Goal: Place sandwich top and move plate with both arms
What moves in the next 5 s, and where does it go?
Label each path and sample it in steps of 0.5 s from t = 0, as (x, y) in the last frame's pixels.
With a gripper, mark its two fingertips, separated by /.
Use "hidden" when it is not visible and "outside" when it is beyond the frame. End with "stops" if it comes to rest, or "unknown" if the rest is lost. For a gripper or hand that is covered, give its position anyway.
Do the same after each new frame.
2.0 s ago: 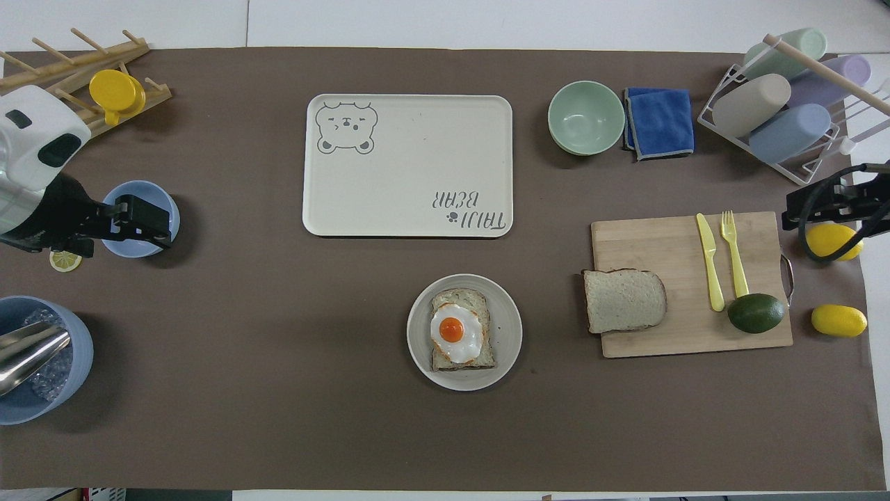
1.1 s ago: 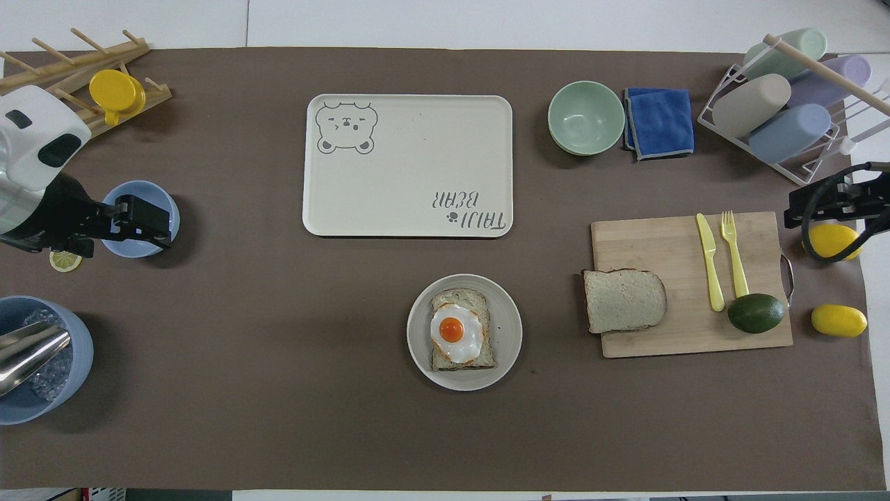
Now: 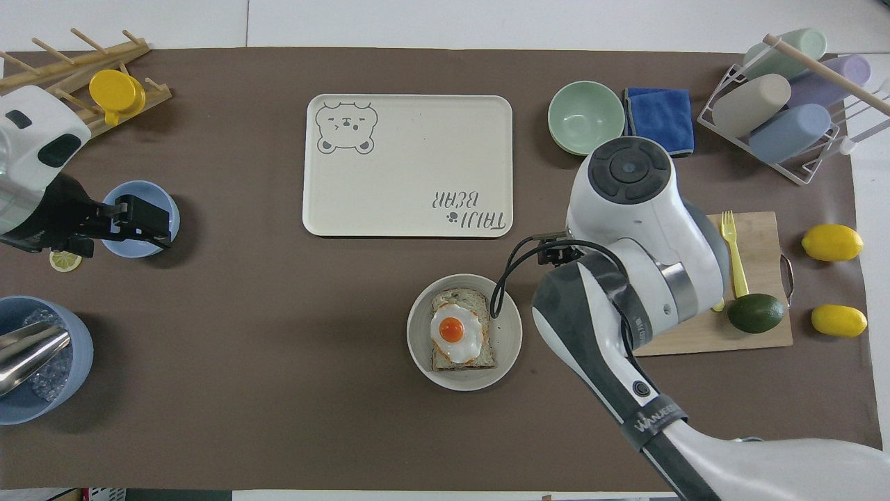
plain bread slice: hidden hidden hidden hidden hidden hidden (487, 310) (465, 322) (463, 317) stops
robot's left gripper: (163, 238)/(89, 247) (163, 238)/(89, 247) (163, 238)/(89, 247) (163, 238)/(89, 247) (163, 238)/(89, 247) (163, 238)/(89, 247) (163, 238)/(89, 247) (163, 238)/(89, 247) (162, 237)/(88, 247) (143, 234)/(69, 247) (185, 238)/(114, 247)
robot's right gripper: (615, 256)/(559, 260) (611, 274)/(559, 279) (618, 287)/(572, 294) (618, 294)/(576, 300) (614, 298)/(587, 302) (567, 286)/(560, 288) (480, 313)/(476, 314) (453, 332)/(449, 333) (441, 325)/(437, 326) (451, 307)/(412, 310) (542, 259)/(481, 257)

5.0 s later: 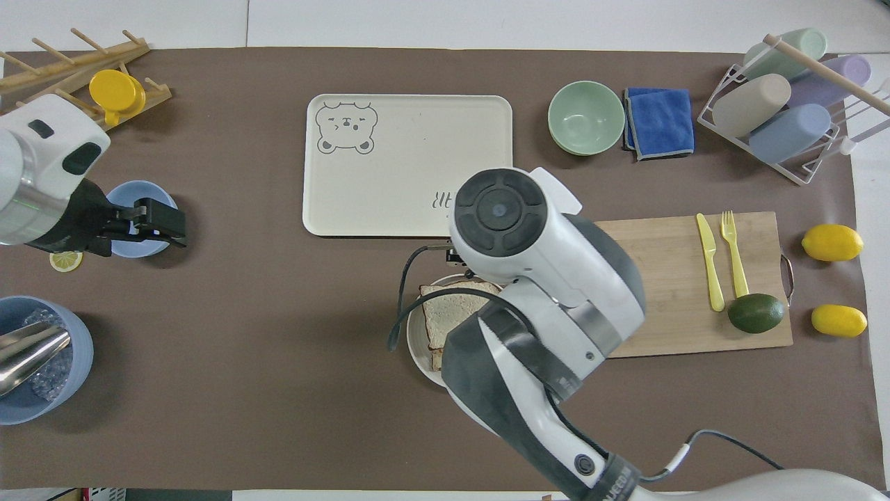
plain bread slice: (463, 313) (463, 313) (463, 313) (463, 313) (463, 313) (463, 313) (463, 313) (463, 313) (463, 309) (403, 201) (404, 152)
round white plate: (464, 331) (464, 331) (464, 331) (464, 331) (464, 331) (464, 331) (464, 331) (464, 331) (466, 327) (410, 223) (413, 174)
bread slice with fried egg: (462, 330) (462, 330) (462, 330) (462, 330) (462, 330) (462, 330) (462, 330) (462, 330) (462, 326) (407, 227) (411, 179)
robot's left gripper: (177, 236)/(106, 246) (338, 297)/(280, 302) (399, 325)/(349, 328) (413, 330)/(373, 332) (418, 331)/(392, 334) (422, 336)/(399, 340) (420, 334)/(403, 337) (417, 335)/(407, 337) (413, 333)/(412, 333) (349, 237)/(347, 237) (359, 188)/(357, 188)
robot's right gripper: (535, 260)/(474, 259) (731, 232)/(662, 223) (816, 242)/(743, 233) (829, 263)/(755, 258) (844, 246)/(770, 244) (850, 246)/(776, 244) (856, 243)/(781, 242) (858, 240)/(783, 239) stops

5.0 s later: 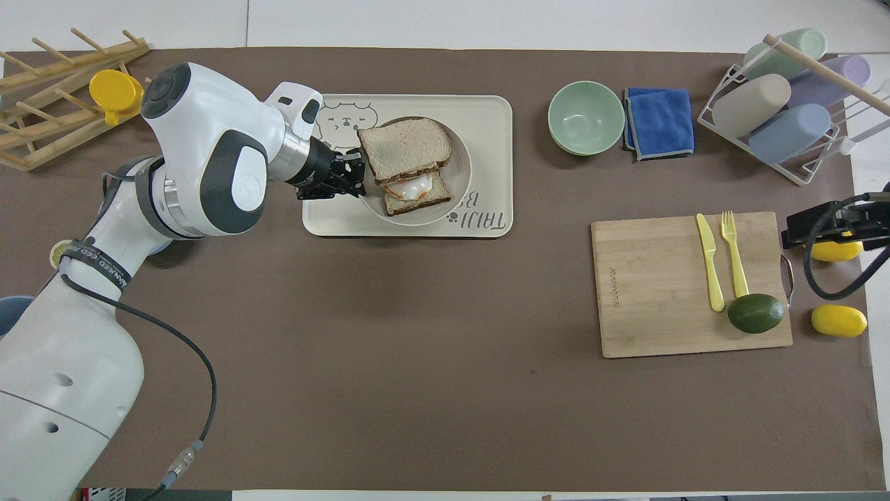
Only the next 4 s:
round white plate: (414, 171) (406, 154) (405, 165) stops
bread slice with fried egg: (412, 175) (405, 158) (403, 168) stops
robot's left gripper: (360, 187)/(358, 187) (354, 169)/(352, 170) (354, 177)/(352, 178) (349, 159)/(319, 171) (229, 144)/(171, 165) (150, 220)/(72, 233) (155, 260)/(78, 270) stops

